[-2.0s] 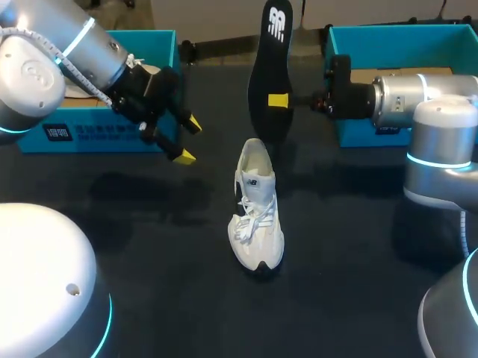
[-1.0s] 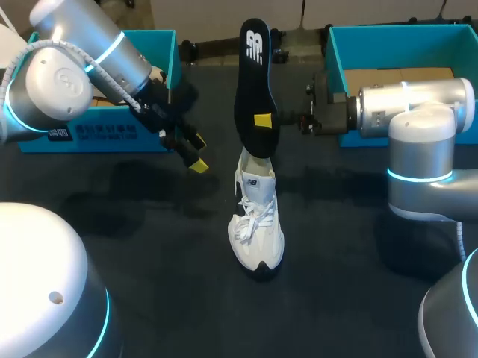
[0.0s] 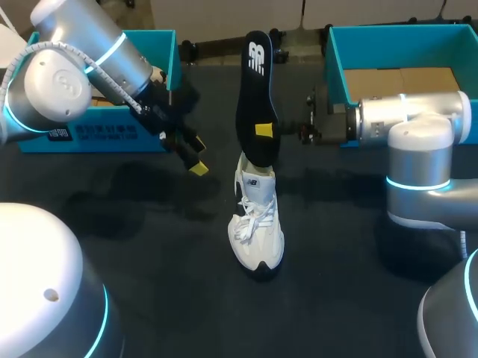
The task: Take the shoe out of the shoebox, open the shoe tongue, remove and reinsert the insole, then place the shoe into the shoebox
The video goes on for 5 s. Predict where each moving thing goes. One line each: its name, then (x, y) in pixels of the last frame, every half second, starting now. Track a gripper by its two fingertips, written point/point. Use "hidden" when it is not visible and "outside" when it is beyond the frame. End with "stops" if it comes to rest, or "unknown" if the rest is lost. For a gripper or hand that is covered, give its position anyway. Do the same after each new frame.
black insole: (258, 102) (258, 102) (258, 102) (258, 102) (257, 102) (255, 107) (255, 114) (254, 122) (254, 132) (255, 138) (255, 138)
robot's left gripper: (202, 151)/(204, 171) (201, 151)/(204, 171) (201, 151)/(204, 171) (203, 148)/(206, 169) (212, 142)/(216, 164) (214, 145)/(219, 166) stops
robot's right gripper: (256, 130)/(256, 129) (256, 130)/(256, 129) (256, 130)/(256, 129) (256, 130)/(256, 129) (255, 129)/(255, 128) (253, 134)/(253, 133) (253, 139)/(253, 139) (253, 148)/(253, 148) (252, 160)/(252, 160) (253, 166)/(254, 166) (254, 164)/(254, 163)

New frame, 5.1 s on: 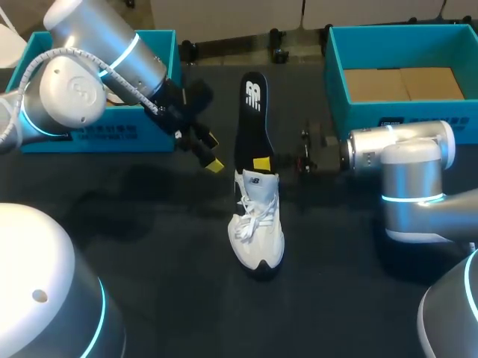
black insole: (255, 137) (254, 136) (254, 136) (253, 136) (255, 143) (256, 153) (256, 155) (257, 156) (256, 158) (256, 171) (255, 170)
robot's right gripper: (254, 164)/(254, 163) (254, 160)/(254, 158) (254, 153)/(255, 151) (252, 144)/(252, 143) (254, 149)/(254, 149) (255, 167)/(256, 166) (255, 164)/(255, 162) (251, 153)/(252, 150) (251, 155)/(251, 155) (251, 170)/(251, 169) (250, 162)/(250, 159)

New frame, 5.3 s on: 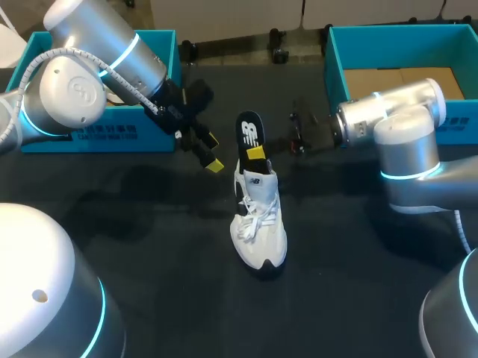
black insole: (254, 170) (254, 170) (253, 177) (253, 184) (255, 184) (255, 184) (255, 191) (256, 195) (255, 193) (256, 195) (257, 199)
robot's left gripper: (215, 147)/(220, 168) (215, 147)/(220, 169) (220, 152)/(225, 172) (221, 156)/(226, 175) stops
robot's right gripper: (248, 155)/(248, 153) (247, 152)/(248, 151) (246, 160)/(246, 160) (246, 168)/(246, 168) (245, 158)/(246, 156) (252, 155)/(253, 153) (253, 162)/(253, 162) (254, 169)/(254, 168) (253, 156)/(254, 155) (253, 155)/(253, 155) (256, 167)/(256, 167)

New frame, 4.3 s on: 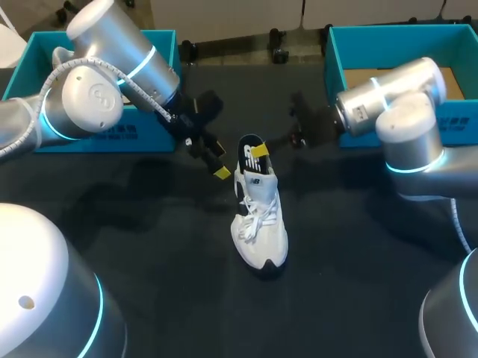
black insole: (255, 193) (256, 197) (257, 202) (258, 203) (257, 200) (258, 197) stops
robot's right gripper: (253, 154)/(253, 154) (255, 160)/(255, 160) (256, 174)/(256, 174) (254, 168)/(257, 167) (254, 159)/(256, 157) (253, 155)/(254, 155) (253, 150)/(253, 150) (257, 155)/(259, 153) (259, 161)/(262, 158) (256, 166)/(259, 163) (254, 167)/(255, 165)

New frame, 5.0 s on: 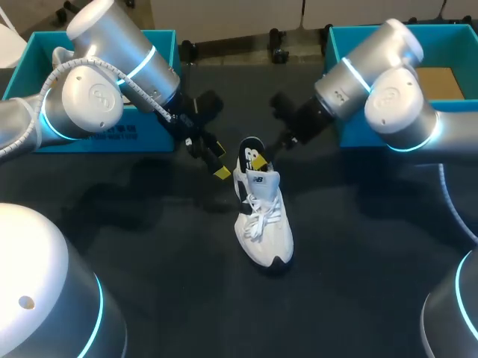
black insole: (259, 195) (259, 197) (259, 199) (260, 203) stops
robot's right gripper: (254, 167)/(255, 165) (252, 169)/(252, 168) (253, 174)/(253, 174) (254, 181)/(254, 181) (253, 177)/(255, 175) (249, 170)/(252, 167) (250, 165)/(251, 165) (249, 169)/(251, 168) (247, 160)/(250, 155) (244, 143)/(248, 137) (255, 138)/(255, 138)

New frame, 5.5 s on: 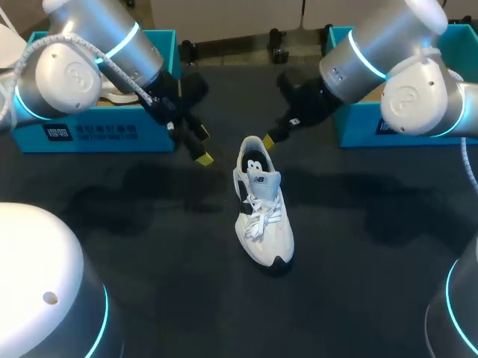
robot's left gripper: (206, 140)/(209, 161) (180, 116)/(182, 138) (162, 107)/(161, 128) stops
robot's right gripper: (266, 146)/(266, 146) (265, 146)/(265, 146) (265, 150)/(265, 150) (253, 159)/(253, 159) (258, 165)/(258, 165) (255, 169)/(255, 169) (258, 172)/(258, 172) (259, 173)/(259, 173) (259, 165)/(259, 165) (255, 168)/(255, 168) (254, 163)/(254, 163)

